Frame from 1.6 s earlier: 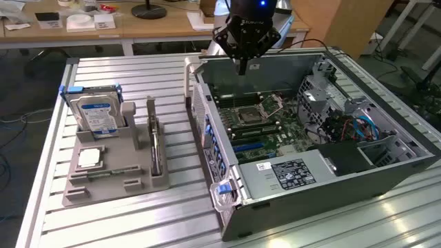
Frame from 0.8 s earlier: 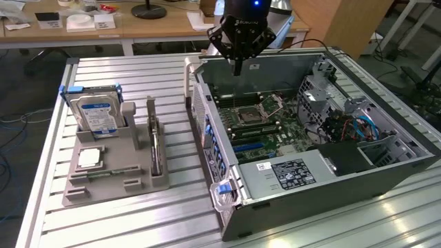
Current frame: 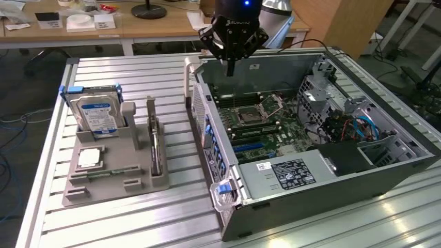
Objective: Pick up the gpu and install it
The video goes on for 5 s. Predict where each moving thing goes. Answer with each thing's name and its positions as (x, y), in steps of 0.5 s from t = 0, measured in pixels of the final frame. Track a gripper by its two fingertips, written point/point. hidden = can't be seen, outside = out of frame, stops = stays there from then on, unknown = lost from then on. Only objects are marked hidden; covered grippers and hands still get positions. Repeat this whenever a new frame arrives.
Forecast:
gripper: (229, 74)/(229, 74) (224, 75)/(224, 75) (220, 75)/(220, 75) (216, 76)/(216, 76) (212, 76)/(212, 76) (209, 76)/(209, 76) (206, 77)/(206, 77) (203, 77)/(203, 77) (200, 78)/(200, 78) (197, 78)/(197, 78) (195, 78)/(195, 78)

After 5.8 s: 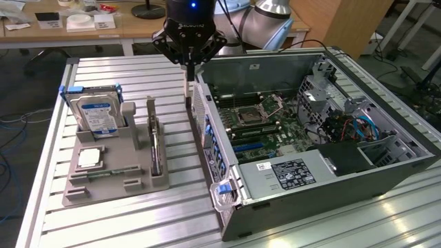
gripper: (190, 79)/(190, 79) (188, 79)/(188, 79) (185, 80)/(185, 80) (183, 80)/(183, 80) (181, 81)/(180, 81) (178, 81)/(178, 81) (174, 82)/(174, 82) (170, 82)/(170, 82) (165, 83)/(165, 83) (160, 83)/(160, 83) (155, 84)/(155, 84)

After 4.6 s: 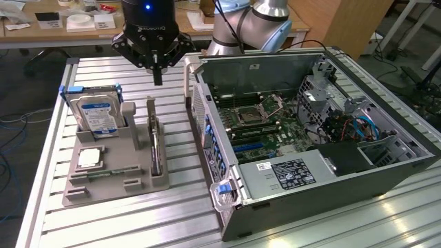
gripper: (159, 83)/(159, 83) (154, 84)/(154, 84) (149, 84)/(149, 84) (143, 85)/(143, 85) (136, 86)/(136, 86) (135, 86)/(135, 86) (135, 86)/(135, 86) (135, 86)/(135, 86) (138, 86)/(131, 86) (144, 85)/(125, 86) (149, 84)/(120, 86)

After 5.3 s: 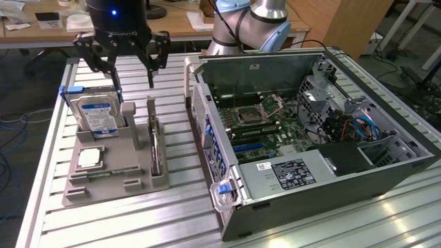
gripper: (150, 86)/(119, 87) (151, 91)/(120, 93) (151, 95)/(120, 97) (152, 100)/(121, 103) (153, 108)/(122, 111) (155, 112)/(124, 115) (157, 115)/(127, 118) (159, 118)/(129, 121) stops

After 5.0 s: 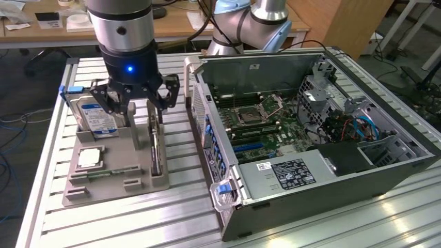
gripper: (159, 121)/(130, 124) (159, 123)/(131, 126) (160, 126)/(131, 129) (160, 129)/(132, 132) (160, 131)/(133, 135) (161, 134)/(134, 137) (161, 136)/(134, 139) (161, 137)/(135, 140) (163, 138)/(136, 141) (163, 141)/(137, 144) (164, 143)/(139, 146)

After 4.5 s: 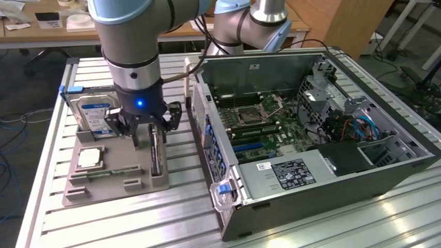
gripper: (163, 141)/(137, 144) (164, 143)/(139, 146) (165, 145)/(140, 148) (166, 147)/(141, 151) (166, 150)/(142, 153) stops

